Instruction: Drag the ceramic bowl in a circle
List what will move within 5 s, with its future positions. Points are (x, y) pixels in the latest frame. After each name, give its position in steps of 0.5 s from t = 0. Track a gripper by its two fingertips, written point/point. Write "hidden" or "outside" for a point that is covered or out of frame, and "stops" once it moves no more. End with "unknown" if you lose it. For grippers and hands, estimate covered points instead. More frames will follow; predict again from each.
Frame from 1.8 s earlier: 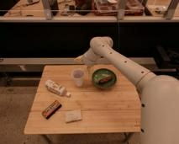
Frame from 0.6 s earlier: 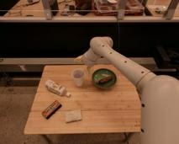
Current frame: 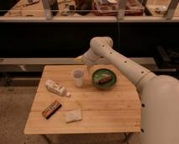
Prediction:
robot's right gripper: (88, 74)/(75, 62) (88, 74)/(75, 62) (88, 74)/(75, 62) (96, 69)/(84, 54) (120, 70)/(109, 52) (122, 71)/(111, 54) (129, 82)/(118, 66) (129, 82)/(118, 66) (126, 80)/(115, 66) (123, 82)/(113, 68) (121, 86)/(112, 73)

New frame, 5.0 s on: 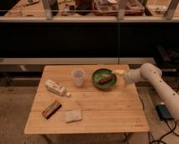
green ceramic bowl: (104, 79) (104, 79) (104, 79) (104, 79) (105, 79) (108, 80) (115, 87) (109, 94) (99, 94) (101, 87) (108, 85)
brown wrapped snack bar: (105, 80) (105, 80) (105, 80) (105, 80) (106, 80) (109, 81) (116, 89) (109, 95) (99, 95) (100, 87) (106, 84)
robot's right gripper: (121, 86)/(112, 73) (121, 86)/(113, 73) (118, 85)/(112, 76) (118, 87)/(111, 79) (114, 85)/(111, 81) (116, 84)/(116, 84) (126, 94)/(126, 94) (124, 98)/(123, 98) (111, 98)/(110, 97) (111, 90)/(110, 90) (118, 89)/(117, 89)

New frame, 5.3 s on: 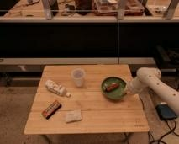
green ceramic bowl: (114, 88) (114, 99) (101, 98) (104, 92) (113, 87) (119, 88) (121, 98) (104, 101) (103, 90) (113, 84) (123, 86)
brown wrapped snack bar: (112, 87) (112, 98) (99, 98) (102, 92) (111, 86) (117, 87) (120, 97) (102, 100) (101, 90) (114, 85) (126, 90)
robot's right gripper: (125, 95)/(124, 94) (127, 104)/(126, 103) (115, 101)/(114, 101) (110, 93)/(109, 93) (121, 88)/(120, 87) (131, 97)/(131, 96) (133, 105)/(132, 104) (118, 106)/(117, 105) (113, 94)/(112, 93) (121, 91)/(121, 90) (132, 95)/(132, 94)

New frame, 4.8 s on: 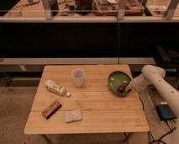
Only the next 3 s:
green ceramic bowl: (120, 83) (127, 91) (115, 101) (107, 93) (103, 85) (116, 82) (123, 90)
brown wrapped snack bar: (123, 87) (130, 94) (117, 102) (106, 93) (99, 83) (113, 79) (119, 87)
robot's right gripper: (128, 92)/(127, 91) (138, 98)/(137, 97) (128, 105)/(127, 105) (113, 101)/(112, 100) (114, 90)/(113, 89) (125, 90)/(124, 89) (134, 97)/(133, 96)

